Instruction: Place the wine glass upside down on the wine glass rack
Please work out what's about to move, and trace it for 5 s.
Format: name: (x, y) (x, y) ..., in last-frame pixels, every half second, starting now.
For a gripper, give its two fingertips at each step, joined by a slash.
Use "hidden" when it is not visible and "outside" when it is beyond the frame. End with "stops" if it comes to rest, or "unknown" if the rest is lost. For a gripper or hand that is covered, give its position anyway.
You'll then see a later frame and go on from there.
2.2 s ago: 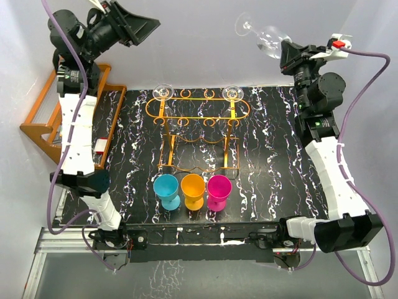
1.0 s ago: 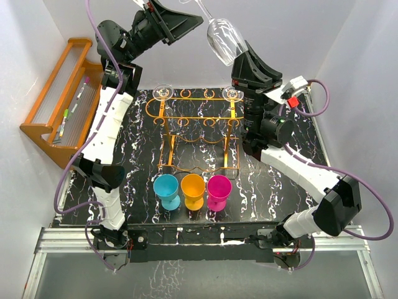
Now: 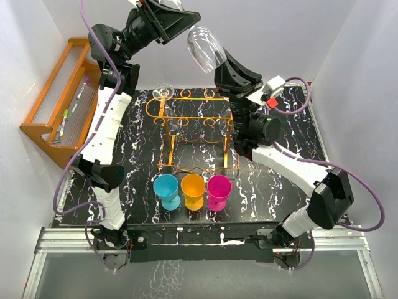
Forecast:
clear wine glass: (200, 37) (196, 37) (187, 36) (187, 39) (187, 42) (187, 44) (187, 46) (188, 45) (189, 45) (190, 45) (186, 43)
robot's left gripper: (199, 14)/(198, 15) (198, 14)/(197, 14) (191, 9)/(191, 10) (195, 11)/(195, 13) (199, 15)/(200, 21) (193, 15)/(194, 21) (192, 16)/(193, 21) (189, 16)/(191, 23) (192, 20)/(192, 22) (191, 20)/(191, 20) (188, 16)/(188, 17)
robot's right gripper: (218, 49)/(221, 48) (212, 49)/(215, 48) (201, 51)/(204, 50) (200, 57)/(204, 55) (203, 59)/(207, 58) (205, 62)/(209, 61) (207, 62)/(211, 61) (209, 61)/(213, 60) (211, 61)/(215, 60) (210, 60)/(214, 59) (202, 61)/(207, 59)

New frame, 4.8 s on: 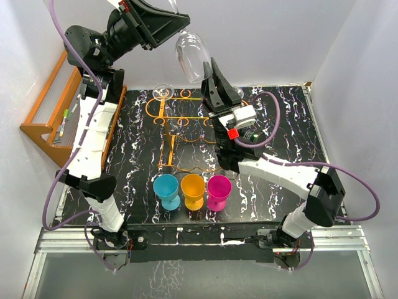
clear wine glass: (188, 42) (184, 43) (177, 38) (169, 52) (145, 115) (146, 145) (150, 140) (152, 136) (154, 133) (159, 134) (161, 134)
robot's left gripper: (189, 17)/(189, 18) (187, 16)/(186, 17) (179, 13)/(179, 14) (179, 26)/(180, 28) (153, 103)/(154, 106) (153, 139)/(155, 142) (155, 128)/(157, 130) (158, 127)/(159, 129) (160, 126)/(161, 128) (157, 126)/(161, 131) (149, 126)/(160, 139)
robot's right gripper: (206, 60)/(210, 58) (199, 62)/(204, 60) (183, 78)/(195, 70) (208, 98)/(223, 87) (235, 107)/(250, 98) (236, 111)/(250, 103) (240, 115)/(253, 108) (242, 115)/(255, 108) (249, 116)/(263, 110) (255, 118)/(268, 112) (242, 121)/(265, 110)

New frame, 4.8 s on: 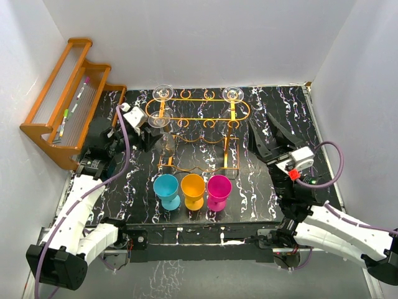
blue plastic wine glass: (167, 192) (167, 192) (167, 192) (167, 192) (167, 192) (167, 192) (163, 191) (167, 167) (174, 130) (189, 89) (198, 87)
robot's left gripper: (154, 124)/(162, 134) (140, 128)/(152, 145) (145, 163)/(145, 181) (161, 179)/(156, 194) (164, 186)/(159, 199) (167, 192)/(163, 201) (162, 200)/(162, 201) (155, 182)/(155, 183) (160, 158)/(160, 159) (166, 112)/(166, 114) (189, 109)/(190, 109)
robot's right gripper: (250, 119)/(267, 113) (243, 126)/(274, 109) (241, 129)/(271, 112) (250, 128)/(280, 113) (251, 128)/(281, 113) (254, 127)/(284, 112) (259, 124)/(289, 110) (251, 114)/(282, 101) (254, 101)/(285, 88) (265, 97)/(291, 83) (218, 105)/(234, 86)

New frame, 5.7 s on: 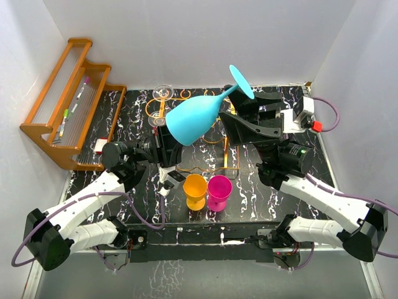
blue plastic wine glass: (205, 111) (207, 115) (225, 113) (257, 115) (244, 137) (228, 147) (228, 145) (230, 144) (232, 143) (230, 139) (229, 137)
robot's left gripper: (194, 123)/(195, 122) (197, 125)/(198, 125) (198, 126)/(199, 126) (190, 130)/(201, 129) (167, 91)/(185, 97) (161, 110)/(174, 136) (185, 156)/(182, 178) (188, 159)/(184, 181) (189, 161)/(184, 183) (190, 179)/(181, 198) (193, 191)/(183, 204)
robot's right gripper: (223, 109)/(228, 85) (219, 103)/(219, 95) (222, 102)/(222, 98) (284, 104)/(285, 100) (230, 129)/(232, 127) (227, 135)/(229, 134) (227, 133)/(229, 131) (229, 132)/(232, 131) (230, 131)/(232, 130) (228, 134)/(240, 129) (233, 142)/(249, 133)

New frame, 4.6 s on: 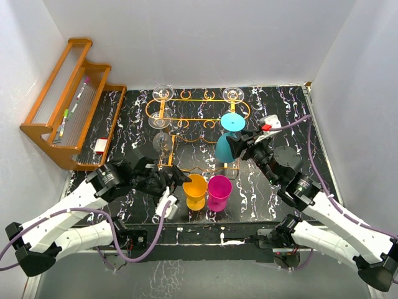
yellow plastic wine glass: (195, 191) (195, 191) (198, 189) (189, 194) (181, 170) (193, 158) (209, 146) (171, 139) (180, 142) (186, 143) (185, 144)
magenta plastic wine glass: (219, 192) (219, 192) (220, 192) (228, 197) stops
robot's left gripper: (191, 182)/(180, 201) (194, 193)/(186, 202) (189, 199)/(188, 200) (180, 204)/(179, 205) (170, 182)/(169, 183) (180, 169)/(179, 169) (204, 152)/(205, 152) (171, 146)/(171, 146) (179, 149)/(180, 149) (183, 150)/(184, 149) (184, 149)/(184, 149)
robot's right gripper: (228, 135)/(242, 130) (237, 143)/(252, 133) (241, 145)/(256, 134) (256, 138)/(271, 126) (263, 122)/(279, 111) (269, 113)/(284, 104) (265, 117)/(278, 104) (233, 134)/(240, 113) (197, 138)/(198, 115) (202, 138)/(198, 118) (198, 132)/(197, 126)

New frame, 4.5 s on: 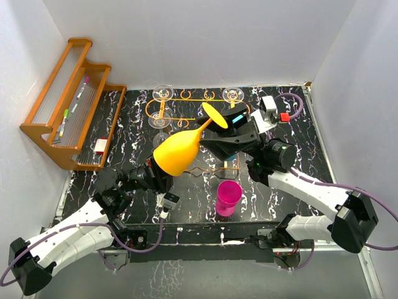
yellow plastic wine glass: (186, 143) (185, 144) (188, 141) (217, 132) (212, 156) (207, 152) (205, 147) (206, 146) (208, 145) (207, 144) (207, 137)
robot's left gripper: (184, 150)/(184, 149) (184, 149)/(184, 149) (180, 152)/(184, 147) (172, 161)/(179, 155) (163, 156)/(171, 155) (113, 103)/(132, 114) (130, 97)/(144, 111) (125, 98)/(140, 112) (127, 101)/(142, 115) stops
robot's right gripper: (201, 137)/(197, 118) (198, 131)/(197, 126) (199, 127)/(198, 123) (223, 123)/(224, 118) (211, 144)/(213, 142) (206, 141)/(208, 139) (204, 134)/(206, 132) (205, 134)/(207, 133) (206, 134)/(209, 133) (205, 134)/(208, 133) (202, 133)/(213, 129)

